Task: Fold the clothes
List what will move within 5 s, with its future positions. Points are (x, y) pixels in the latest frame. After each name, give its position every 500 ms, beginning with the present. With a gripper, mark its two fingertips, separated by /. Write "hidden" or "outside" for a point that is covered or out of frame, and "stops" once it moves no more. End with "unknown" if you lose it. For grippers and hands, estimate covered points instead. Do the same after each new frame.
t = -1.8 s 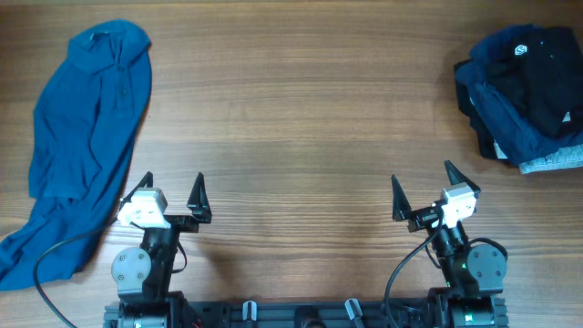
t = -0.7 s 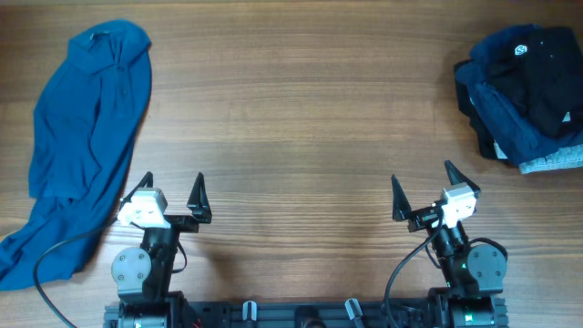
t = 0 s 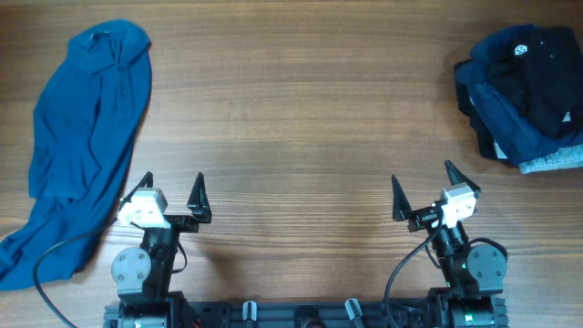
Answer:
blue polo shirt: (80, 153) (80, 153) (80, 153) (80, 153) (80, 153) (80, 153) (80, 153) (82, 152) (124, 121) (176, 77) (246, 82)
robot's left gripper: (151, 174)/(198, 175) (152, 173)/(199, 175) (149, 153)/(197, 150) (166, 119)/(209, 112) (131, 91)/(177, 77) (87, 68)/(126, 49) (106, 78)/(127, 68) (119, 80)/(122, 78) (152, 26)/(153, 26) outside outside
robot's right gripper: (395, 176)/(443, 162) (396, 175)/(446, 160) (395, 136)/(447, 112) (359, 83)/(392, 64) (352, 84)/(381, 69) (357, 92)/(387, 82) (359, 97)/(384, 91) (359, 97)/(382, 91) (361, 92)/(381, 88) (369, 92)/(390, 85) (407, 88)/(431, 85)

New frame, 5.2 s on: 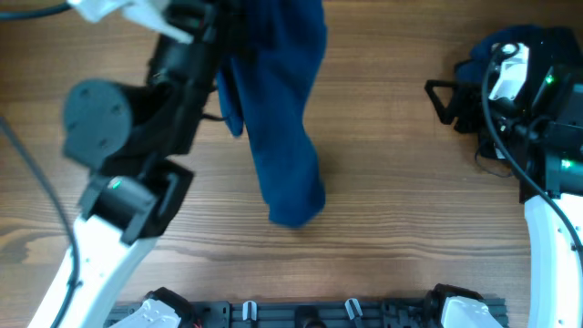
blue polo shirt: (275, 91) (321, 91) (290, 110) (257, 126) (257, 128) (257, 128) (257, 128) (257, 128) (256, 128) (268, 117) (279, 112)
robot's left gripper: outside outside (217, 21)/(218, 21) (123, 77)/(163, 56) (149, 82)/(189, 64) (157, 88)/(202, 68) (161, 93)/(204, 75) (161, 94)/(205, 75) (160, 94)/(205, 75) (160, 97)/(205, 78) (160, 99)/(204, 81)
robot's right gripper: (430, 84)/(454, 85) (455, 84)/(478, 92) (448, 88)/(470, 97) (386, 104)/(407, 108) (341, 126)/(361, 127) (348, 129)/(349, 129) (355, 103)/(355, 103) (343, 133)/(362, 134) (339, 153)/(347, 153) (361, 105)/(362, 105) (374, 72)/(412, 73)

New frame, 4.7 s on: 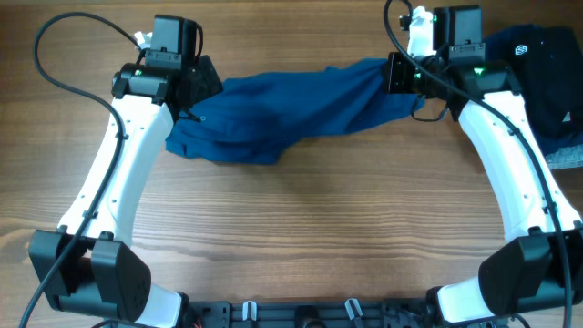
blue polo shirt: (278, 109) (281, 113) (282, 116) (282, 114) (281, 110) (281, 107) (270, 111) (253, 119) (241, 124) (238, 122) (243, 115)
robot's left gripper: (160, 97)/(205, 78) (158, 113)/(203, 95) (183, 144)/(218, 134) (191, 173)/(220, 165) (191, 138)/(222, 128) (185, 136)/(204, 131) (196, 131)/(196, 131) (158, 78)/(158, 78) (164, 84)/(165, 84) stops
robot's right gripper: (383, 70)/(383, 70) (388, 86)/(426, 92) (380, 109)/(410, 112) (369, 130)/(396, 133) (368, 124)/(396, 127) (368, 123)/(395, 125) (368, 123)/(395, 125) (368, 127)/(395, 130) (332, 145)/(354, 144) (318, 153)/(318, 153) (363, 79)/(364, 79)

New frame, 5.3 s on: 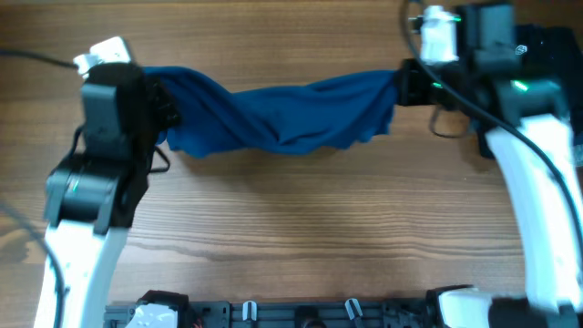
blue polo shirt: (264, 111) (280, 125) (295, 139) (294, 140) (292, 140) (291, 140) (291, 139) (287, 132) (283, 124) (287, 124) (290, 123)
robot's left gripper: (146, 84)/(146, 84) (116, 98)/(117, 98) (149, 97)/(149, 97) (164, 95)/(165, 95) (151, 103)/(185, 92) (151, 103)/(187, 93) (151, 104)/(187, 93) (152, 105)/(188, 94) (153, 117)/(192, 106) (170, 151)/(206, 142) (177, 152)/(204, 147)
robot's right gripper: (399, 78)/(400, 78) (456, 101)/(456, 101) (430, 84)/(430, 84) (400, 55)/(424, 59) (381, 109)/(410, 111) (356, 195)/(379, 199) (354, 203)/(373, 208) (354, 204)/(355, 204) (413, 134)/(413, 134) (437, 127)/(437, 127) (447, 123)/(447, 123)

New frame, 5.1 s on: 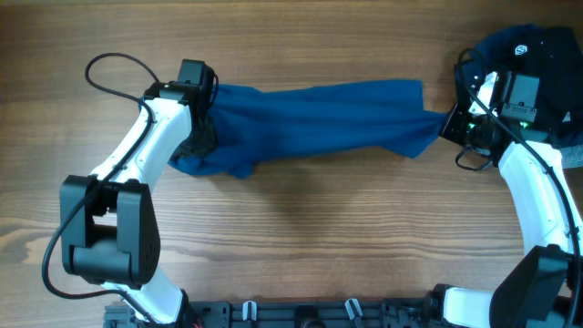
blue polo shirt: (291, 123) (288, 123) (275, 122) (261, 116) (255, 124) (277, 128) (300, 132) (301, 132) (296, 130) stops
robot's left gripper: (179, 151)/(199, 147) (176, 133)/(176, 132) (139, 92)/(140, 92) (102, 72)/(102, 72) (25, 112)/(25, 112) outside (94, 35)/(95, 35) (147, 20)/(148, 20) (163, 25)/(163, 25) (163, 21)/(163, 21) (158, 40)/(159, 40)
robot's right gripper: (446, 123)/(447, 123) (444, 127)/(444, 128) (456, 106)/(456, 106) (482, 88)/(483, 88) (540, 99)/(541, 99) (576, 112)/(578, 112) (512, 51)/(513, 52) (445, 40)/(445, 40) (412, 46)/(412, 47) (412, 52)/(413, 52) (428, 57)/(429, 57)

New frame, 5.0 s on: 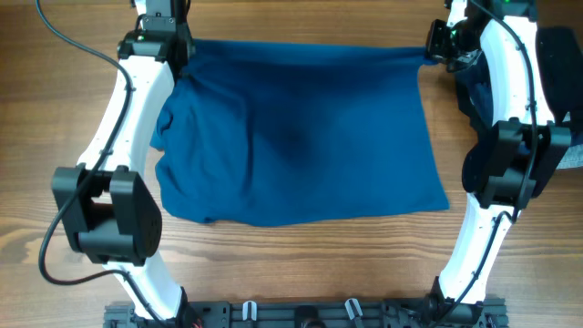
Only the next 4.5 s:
blue polo shirt: (295, 134) (294, 147) stops
robot's left gripper: (158, 40)/(159, 40) (179, 94)/(179, 94) (156, 117)/(198, 110) (118, 114)/(164, 93) (141, 158)/(187, 128) (168, 192)/(210, 165) (195, 237)/(235, 216) (192, 231)/(230, 208) (210, 220)/(211, 219) (192, 227)/(211, 211)
robot's right gripper: (428, 57)/(429, 57) (423, 97)/(423, 97) (422, 110)/(441, 116) (448, 99)/(466, 108) (466, 102)/(484, 111) (453, 148)/(473, 157) (429, 180)/(450, 190) (417, 183)/(436, 192) (418, 191)/(434, 199) (417, 194)/(433, 202)

